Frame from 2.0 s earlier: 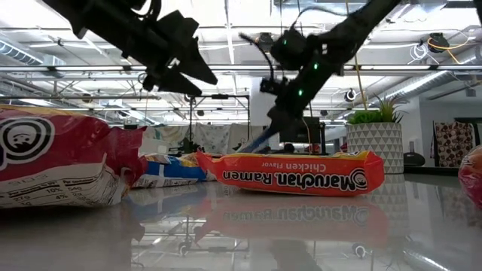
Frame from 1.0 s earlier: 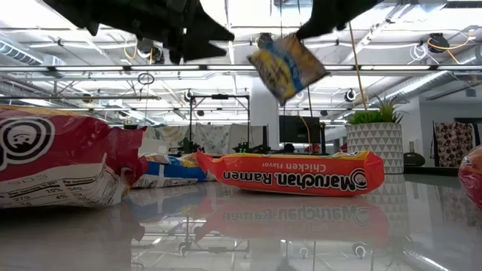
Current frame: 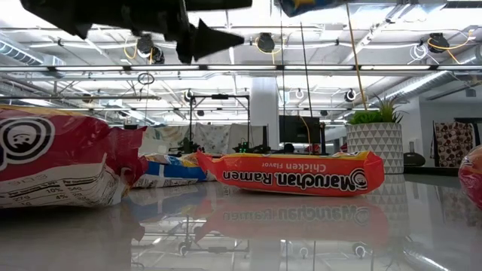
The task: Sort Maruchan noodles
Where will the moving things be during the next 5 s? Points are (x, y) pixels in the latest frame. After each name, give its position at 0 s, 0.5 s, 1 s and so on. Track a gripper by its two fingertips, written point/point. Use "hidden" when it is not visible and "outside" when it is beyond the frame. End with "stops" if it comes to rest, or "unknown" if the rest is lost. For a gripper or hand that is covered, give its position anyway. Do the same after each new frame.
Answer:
blue and yellow soy sauce ramen packet: (309, 0) hidden hidden hidden hidden hidden hidden hidden (235, 2) (153, 56) (90, 111)
robot's left gripper: (243, 37)/(249, 0) outside outside outside outside outside outside outside outside (156, 31)/(150, 20) (134, 51)/(129, 46)

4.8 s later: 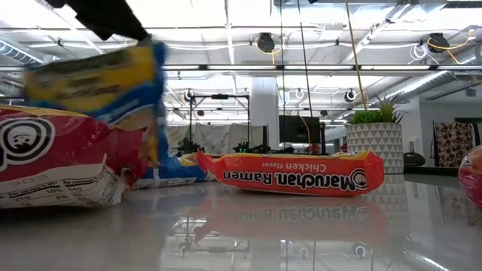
blue and yellow soy sauce ramen packet: (96, 109) (81, 113) (66, 118) (56, 120) (52, 125) (49, 128) (75, 88) (143, 51) (215, 31) (235, 0) (240, 0)
robot's left gripper: (145, 38)/(139, 30) (132, 55)/(127, 50) (122, 71)/(116, 67) (111, 68)/(106, 63) (113, 67)/(108, 63) (113, 67)/(108, 63) (114, 66)/(109, 61) (145, 33)/(140, 18) (156, 0)/outside (187, 2)/outside (210, 10)/outside
robot's right gripper: outside outside (34, 6)/(77, 30) (17, 22)/(46, 26) outside/(33, 66) (33, 88)/(42, 84) (101, 7)/(101, 7) outside outside outside outside

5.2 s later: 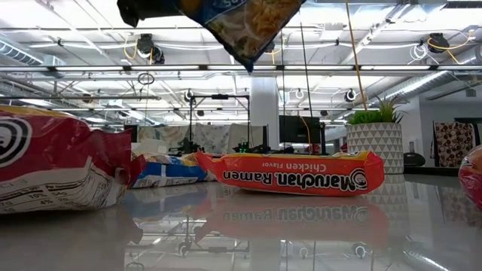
blue and yellow soy sauce ramen packet: (241, 0) (240, 4) (162, 26) (126, 64) (127, 77) (140, 93) (143, 94) (145, 95) stops
robot's left gripper: (210, 7)/outside (206, 12)/(207, 4) (132, 31)/(127, 21) (93, 62)/(87, 52) (99, 75)/(94, 70) (121, 89)/(118, 86) (123, 90)/(122, 87) stops
robot's right gripper: outside outside outside outside outside (164, 16)/(178, 33) (167, 43)/(178, 57) (158, 56)/(169, 72) (161, 59)/(167, 70) (171, 72)/(176, 80) (171, 73)/(174, 78)

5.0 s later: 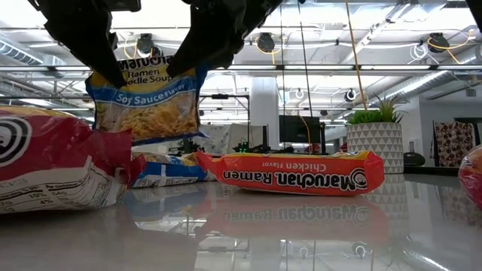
blue and yellow soy sauce ramen packet: (147, 98) (154, 101) (175, 82) hidden hidden hidden hidden hidden hidden hidden hidden
robot's left gripper: (124, 88)/(122, 85) (141, 78)/(136, 69) (169, 41)/(164, 5) outside outside outside outside stops
robot's right gripper: (171, 73)/(174, 78) (180, 75)/(182, 80) (210, 48)/(211, 56) outside outside outside outside outside outside outside outside

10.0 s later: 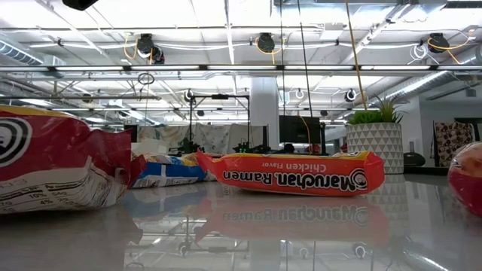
robot's left gripper: outside outside outside outside outside outside (211, 55)/outside (180, 82)/(176, 53) (117, 126)/(129, 122) (111, 137)/(126, 135) (110, 156)/(126, 149)
robot's right gripper: outside outside outside outside outside outside outside (364, 39)/(362, 36) (321, 77)/(317, 78) (301, 81)/(299, 81) (301, 81)/(299, 81)

